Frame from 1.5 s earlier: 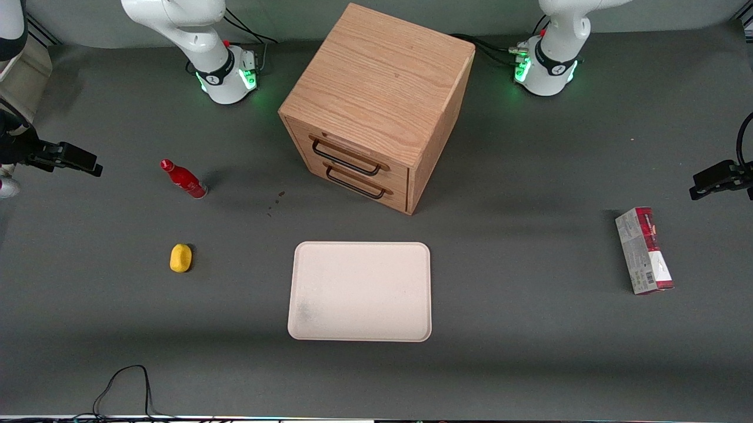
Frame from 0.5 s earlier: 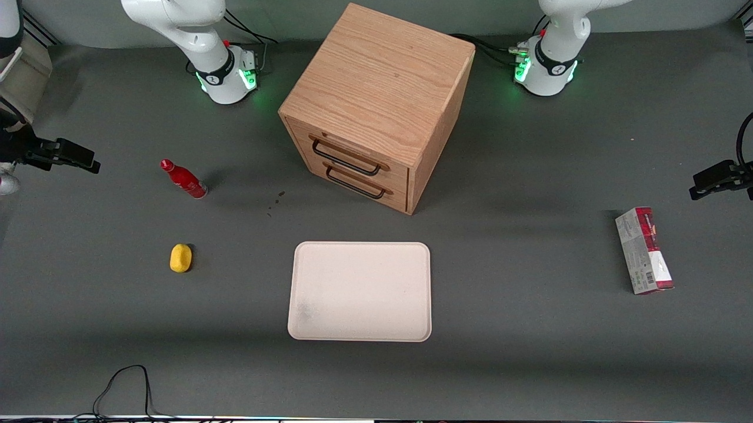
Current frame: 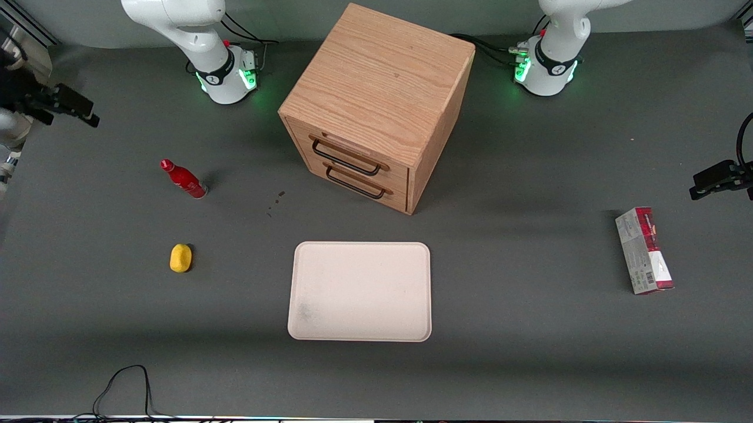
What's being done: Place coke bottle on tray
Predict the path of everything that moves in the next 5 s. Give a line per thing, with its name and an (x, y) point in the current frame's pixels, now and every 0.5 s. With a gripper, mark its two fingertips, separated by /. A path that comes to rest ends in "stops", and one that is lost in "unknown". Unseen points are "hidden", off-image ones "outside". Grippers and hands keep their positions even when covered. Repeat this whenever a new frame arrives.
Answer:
red coke bottle: (185, 180) (185, 180) (185, 180) (185, 180) (185, 180) (185, 180) (185, 180) (180, 180) (150, 173) (104, 152) (96, 160)
gripper: (55, 122)/(97, 124) (71, 112)/(110, 111) (98, 135)/(134, 132) (131, 160)/(164, 158) (149, 167)/(180, 165) (154, 166)/(184, 164) (164, 167)/(181, 166) (165, 169)/(175, 168) (126, 158)/(138, 158) (66, 124)/(80, 123) (56, 137)/(71, 135)

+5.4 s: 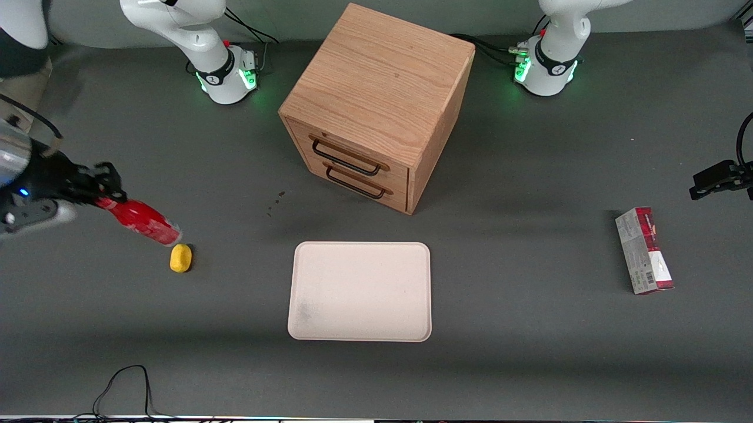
red coke bottle: (144, 220) (214, 259) (271, 272) (291, 289) (306, 302) (309, 308) stops
gripper: (109, 203)/(124, 198) (189, 246)/(204, 240) (248, 255)/(262, 248) (273, 280)/(286, 274) (289, 294)/(300, 288) (293, 298)/(304, 292) (283, 303)/(311, 289) (238, 272)/(277, 254) (156, 214)/(204, 200) (85, 184)/(133, 177) (59, 172)/(106, 170)

